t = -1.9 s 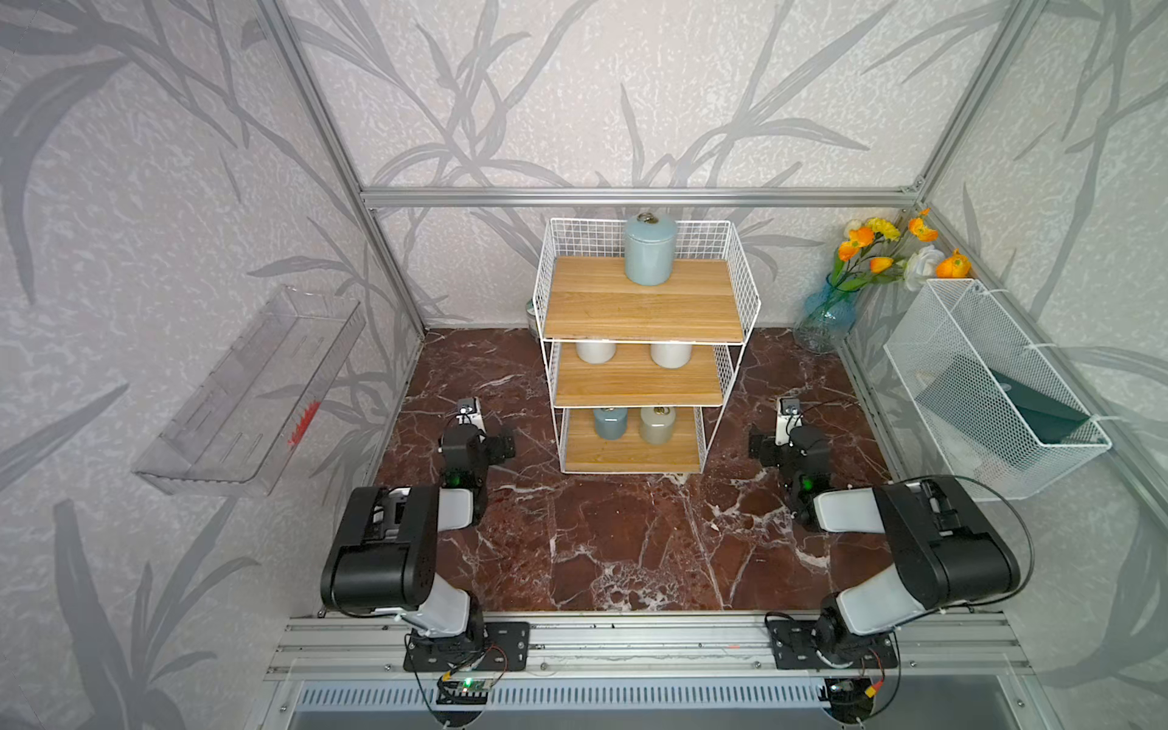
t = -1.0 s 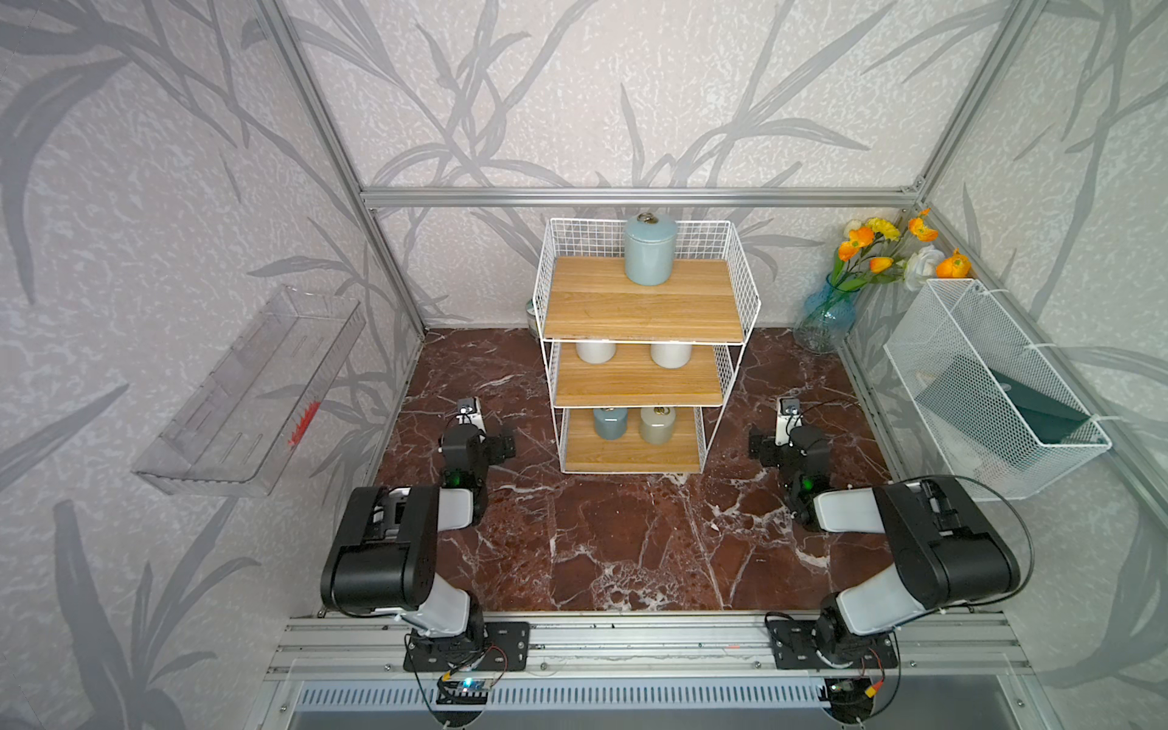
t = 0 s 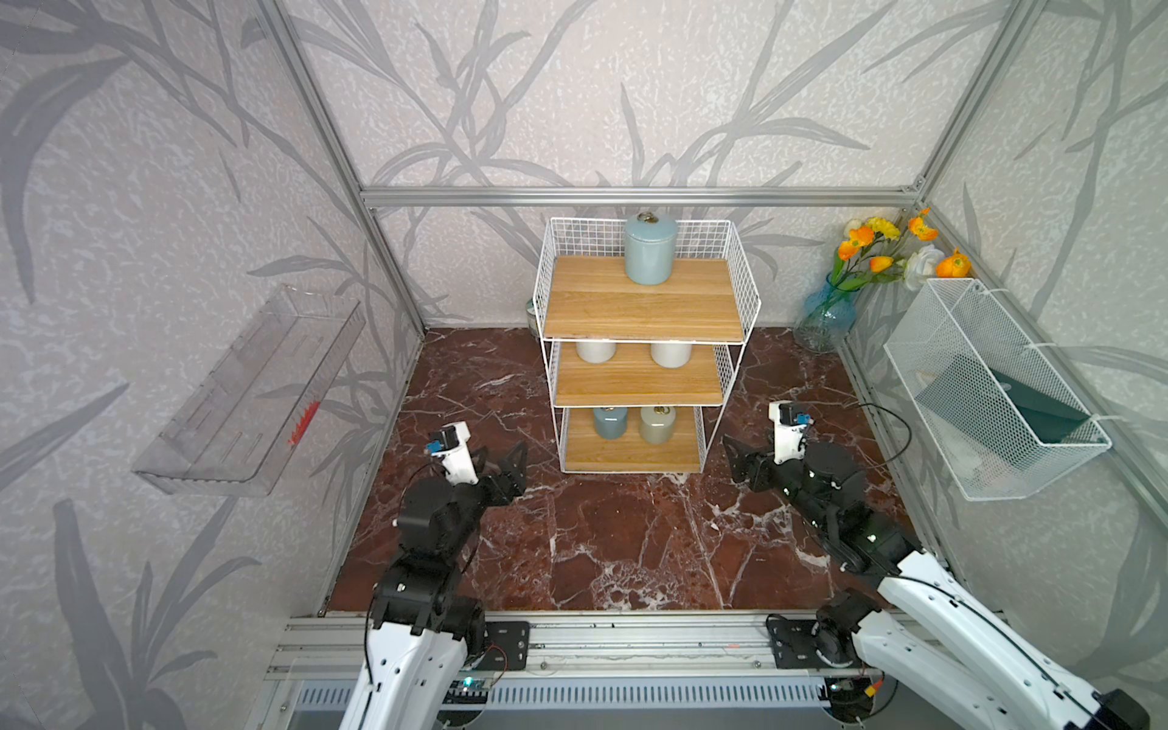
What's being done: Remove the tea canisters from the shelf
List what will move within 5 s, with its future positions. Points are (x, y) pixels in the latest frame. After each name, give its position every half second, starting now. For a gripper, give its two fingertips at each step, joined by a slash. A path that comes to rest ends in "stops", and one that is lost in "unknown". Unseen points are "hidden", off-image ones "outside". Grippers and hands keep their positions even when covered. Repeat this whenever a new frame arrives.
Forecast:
white wire shelf with wooden boards: (641, 338) (641, 338) (641, 338) (641, 338) (641, 338) (642, 336) (646, 329) (658, 315) stops
large blue tea canister: (650, 248) (650, 248) (650, 248) (649, 247) (648, 246) (650, 244) (654, 239) (662, 226) stops
white tea canister: (672, 345) (672, 345) (672, 345) (672, 343) (672, 341) (672, 339) (674, 333) (683, 317) stops
white tea canister: (595, 341) (595, 341) (595, 341) (595, 340) (595, 339) (596, 336) (599, 329) (609, 315) stops
small blue tea canister: (610, 420) (610, 420) (610, 420) (610, 420) (610, 420) (611, 417) (614, 409) (622, 395) stops
small beige tea canister: (657, 423) (657, 423) (657, 423) (657, 422) (657, 422) (657, 419) (659, 413) (668, 397) stops
robot's left gripper: (489, 449)/(526, 445) (515, 450)/(552, 448) (515, 446)/(552, 444) (515, 447)/(551, 444) (537, 458)/(570, 458) (551, 437)/(568, 437) (566, 430)/(574, 430) (579, 414)/(587, 414) (580, 418)/(602, 417) (555, 413)/(601, 418) (509, 443)/(553, 445)
robot's right gripper: (725, 440)/(764, 432) (718, 454)/(756, 450) (704, 450)/(735, 447) (697, 437)/(714, 436) (694, 434)/(710, 433) (695, 434)/(711, 433) (698, 428)/(708, 428) (708, 408)/(718, 408) (708, 400)/(728, 400) (706, 420)/(731, 415) (738, 379)/(777, 364)

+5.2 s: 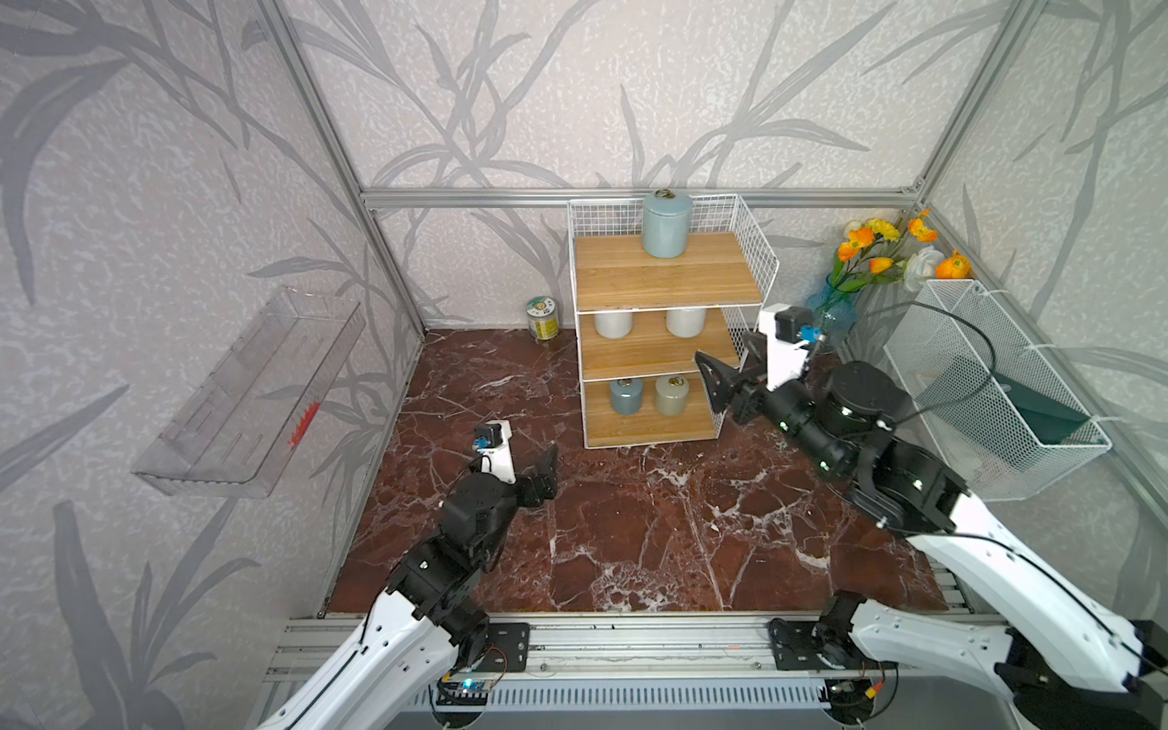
large blue tea canister: (666, 223) (666, 223) (666, 223) (663, 223) (657, 223) (652, 225) (659, 228) (725, 245) (861, 294) (811, 378) (782, 401)
robot's right gripper: (696, 354)/(741, 335) (643, 273)/(705, 249) (642, 237)/(698, 222) (630, 224)/(685, 212) (628, 224)/(681, 212) (629, 223)/(672, 212) (633, 231)/(676, 217) (697, 243)/(745, 230) (833, 295)/(891, 297) (788, 385)/(832, 393) (768, 402)/(806, 411)

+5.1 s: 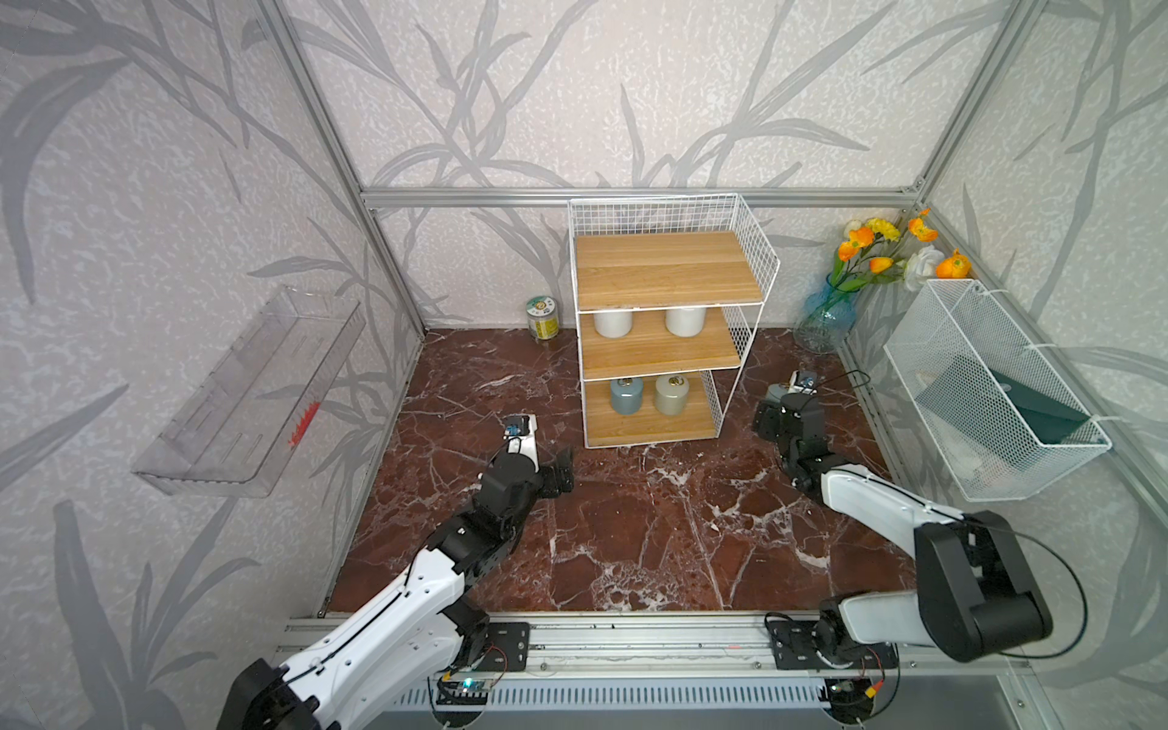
large blue tea canister: (777, 403) (765, 398) (749, 429) (724, 469) (688, 477) (670, 467) (670, 473) (673, 490) (675, 501) stops
robot's right gripper: (764, 403)/(802, 412) (751, 400)/(787, 406) (747, 397)/(785, 404) (708, 476)/(747, 471) (672, 487)/(708, 477) (650, 469)/(685, 464) (654, 481)/(689, 475) (657, 504)/(693, 495) (663, 529)/(701, 513) (671, 526)/(711, 504) (690, 493)/(734, 464)

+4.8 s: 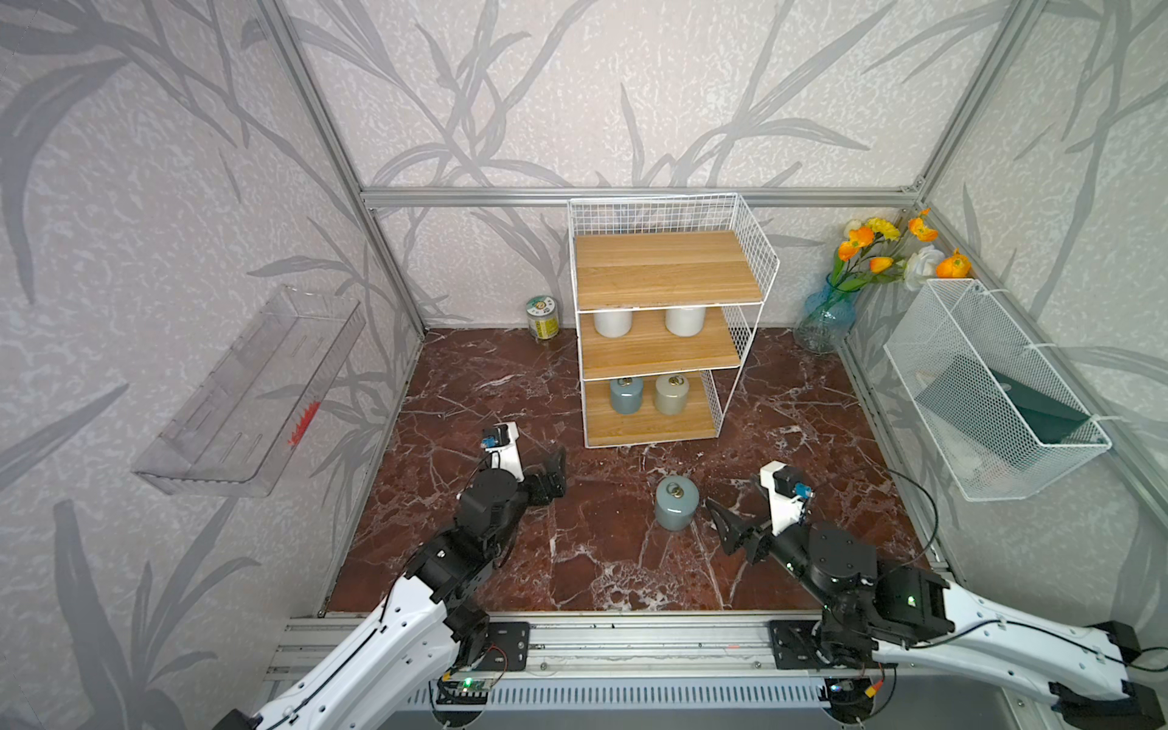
robot's right gripper: (705, 503)/(747, 479) (665, 443)/(715, 418) (659, 394)/(710, 376) (659, 359)/(709, 347) (655, 339)/(703, 331) (665, 321)/(714, 316) (661, 308)/(708, 304) (670, 299)/(712, 296) (669, 303)/(706, 299) (667, 324)/(705, 316) (665, 325)/(708, 317)

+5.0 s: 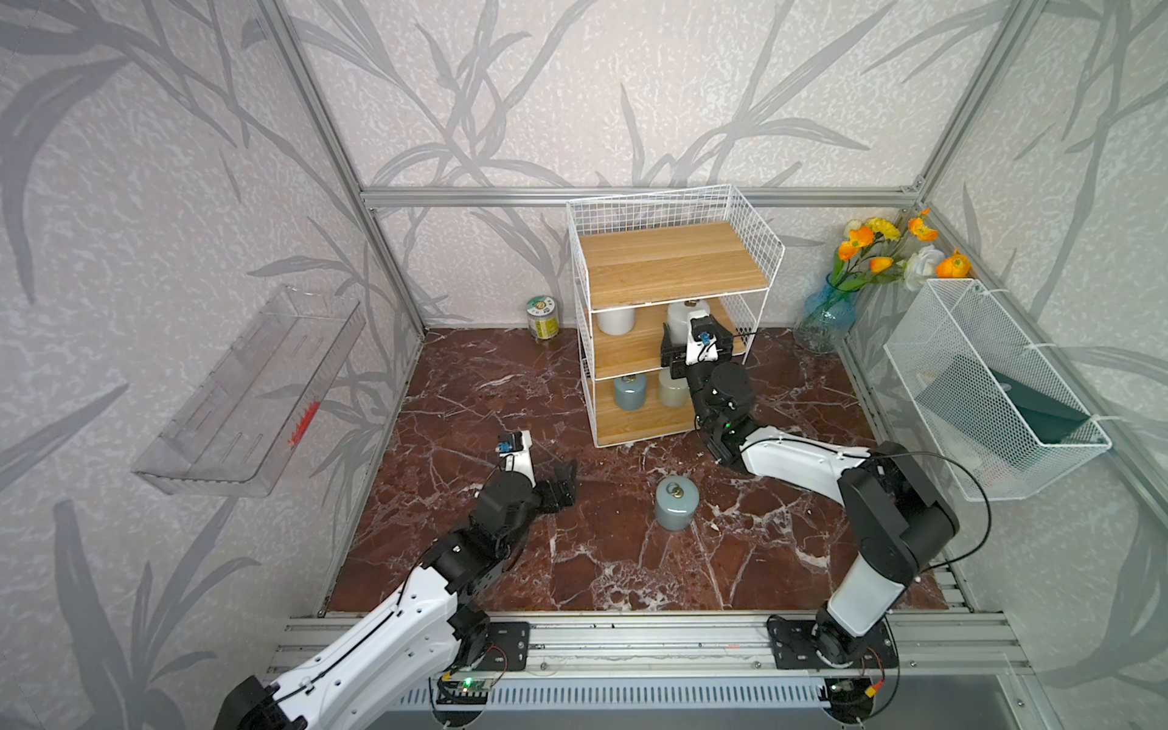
white tea canister: (688, 323) (690, 312) (690, 311) (690, 310) (698, 322) (726, 355) (746, 428) (741, 469) (732, 474) (734, 487) (738, 500)
robot's right gripper: (665, 325)/(708, 317) (668, 306)/(713, 299) (666, 299)/(708, 292) (666, 298)/(705, 292) (677, 309)/(717, 302) (703, 340)/(744, 330) (736, 409)/(775, 402) (722, 453)/(759, 448) (712, 455)/(748, 452) (718, 471)/(755, 469) (719, 484)/(757, 481)

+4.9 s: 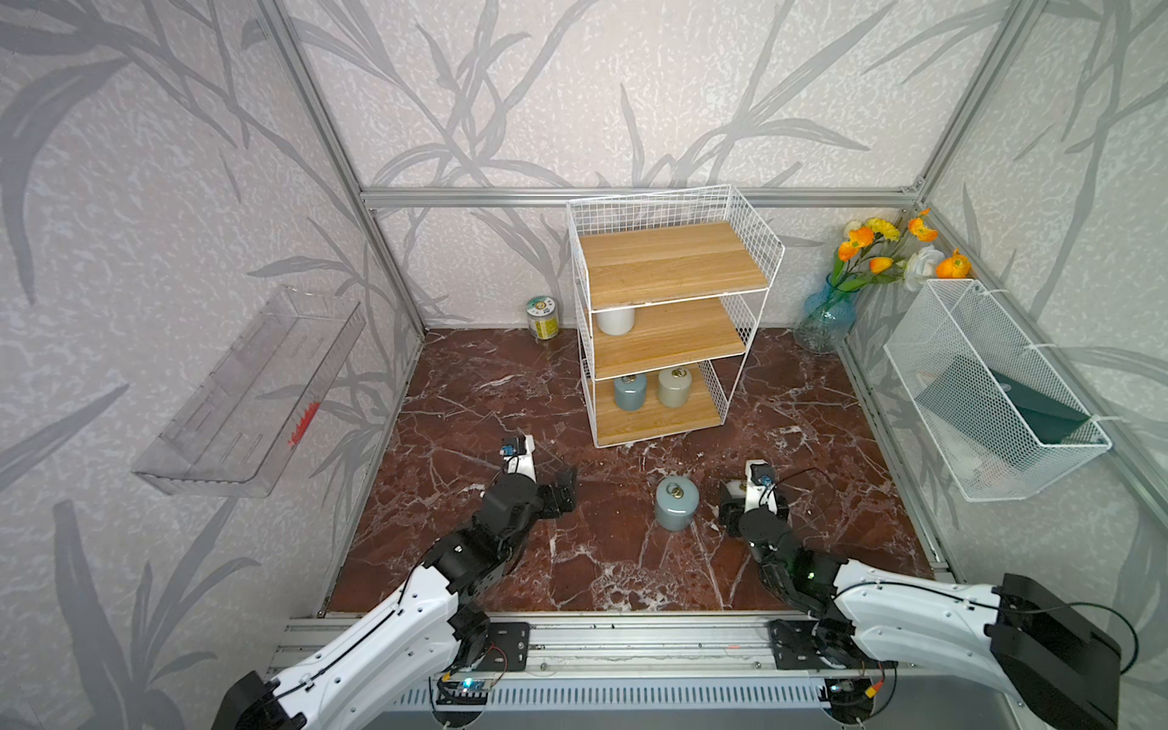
white tea canister: (739, 498) (734, 510) (734, 517) (734, 523) (732, 527) (726, 522) (714, 518) (710, 510) (738, 552) stops
robot's left gripper: (533, 471)/(574, 469) (530, 472)/(571, 469) (529, 474)/(570, 471) (525, 479)/(565, 476) (522, 482)/(563, 478) (522, 484)/(562, 479) (520, 483)/(560, 478) (522, 480)/(565, 476) (536, 447)/(583, 445) (541, 451)/(587, 450) (540, 442)/(587, 440)
robot's right gripper: (722, 484)/(759, 482) (710, 500)/(748, 494) (712, 508)/(751, 505) (713, 517)/(752, 514) (710, 535)/(751, 529) (709, 535)/(747, 529) (688, 528)/(725, 518) (690, 507)/(732, 492) (678, 421)/(725, 408) (676, 418)/(722, 403) (630, 356)/(677, 339)

